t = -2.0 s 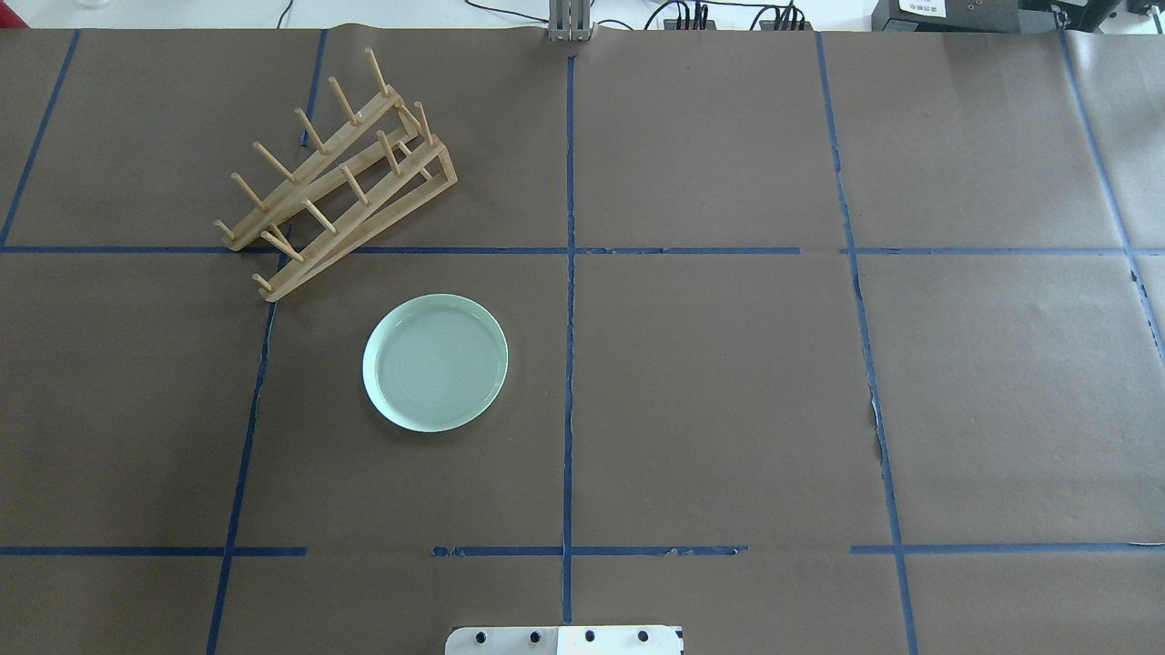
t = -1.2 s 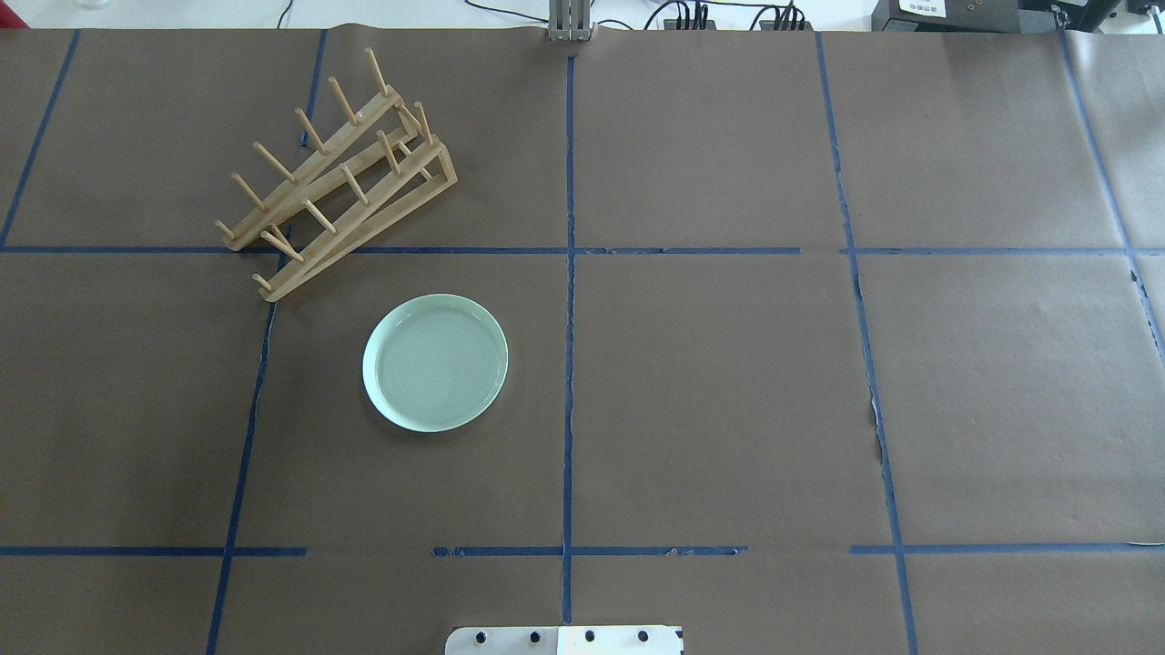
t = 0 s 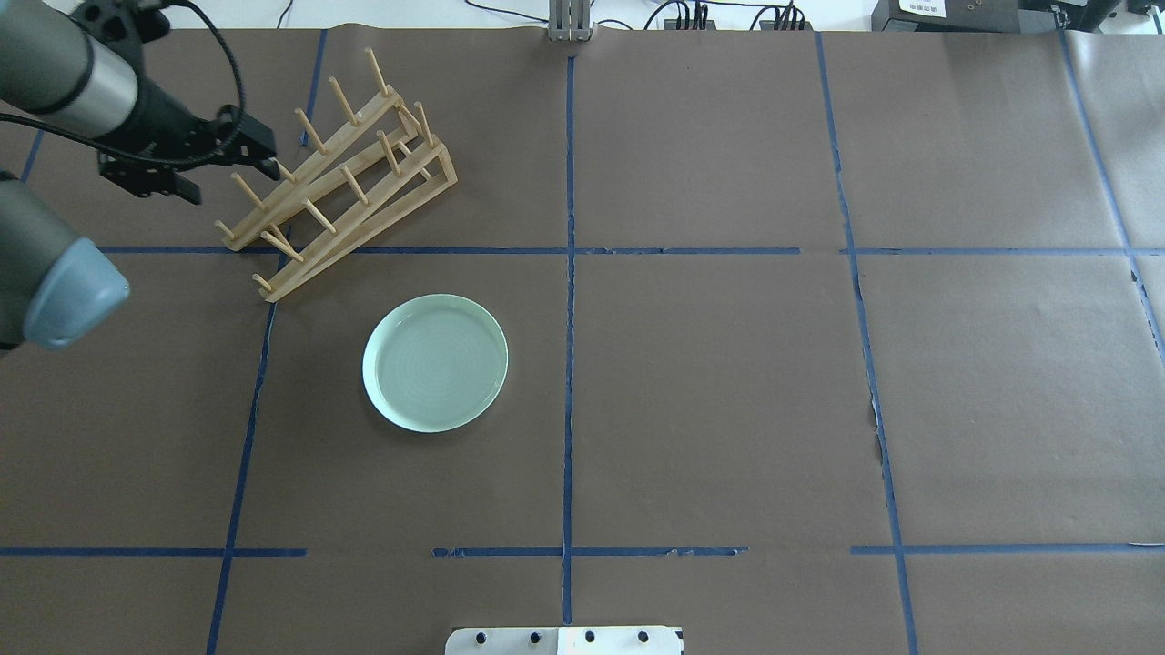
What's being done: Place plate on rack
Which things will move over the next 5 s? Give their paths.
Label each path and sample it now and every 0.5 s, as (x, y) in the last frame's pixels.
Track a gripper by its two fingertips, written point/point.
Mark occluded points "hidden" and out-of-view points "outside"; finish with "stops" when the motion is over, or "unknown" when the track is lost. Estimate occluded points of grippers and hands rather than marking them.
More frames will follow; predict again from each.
pale green plate: (435, 362) (435, 362) (435, 362) (435, 362) (441, 349) (448, 332) (455, 315) (439, 201) (417, 63) (377, 28) (357, 26)
robot's left gripper: (202, 198)/(275, 177) (366, 263)/(437, 242) (453, 306)/(518, 287) (465, 329)/(520, 315) (468, 338)/(512, 327) (491, 332)/(492, 332) (516, 294)/(517, 293) (532, 130)/(534, 129) outside outside outside

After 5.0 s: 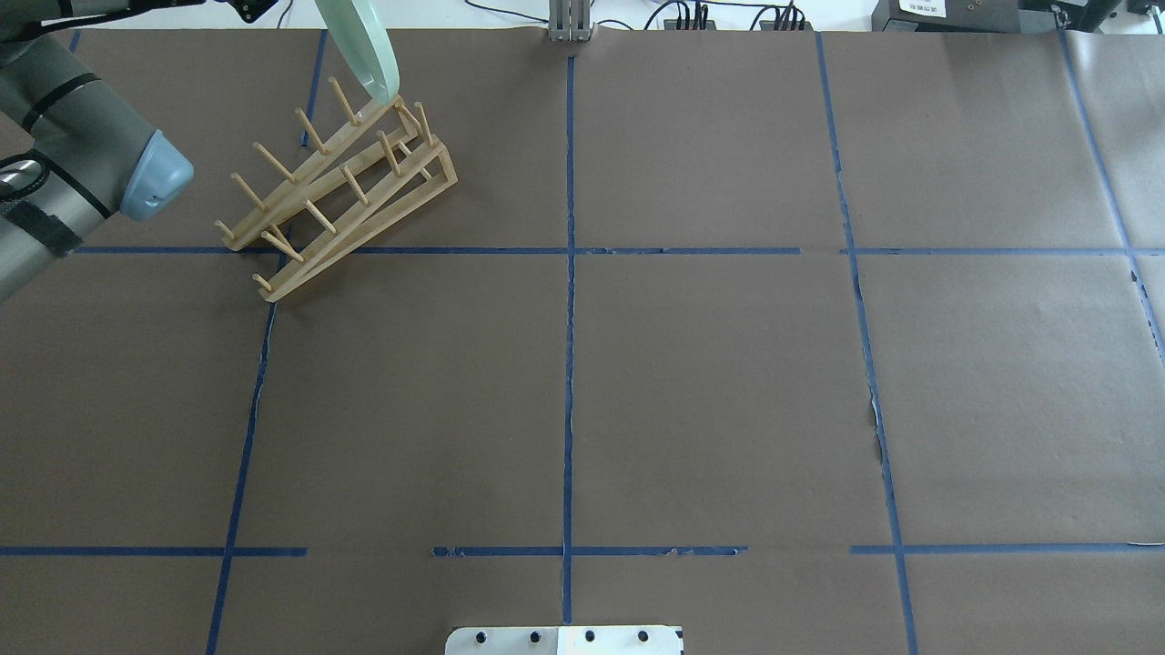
pale green plate: (357, 25) (359, 42) (368, 79) (374, 84) (380, 89) stops
robot's left gripper: outside outside (358, 17)/(358, 15) (357, 53)/(361, 31) (313, 95)/(343, 37) (148, 122)/(206, 90) outside outside outside outside outside

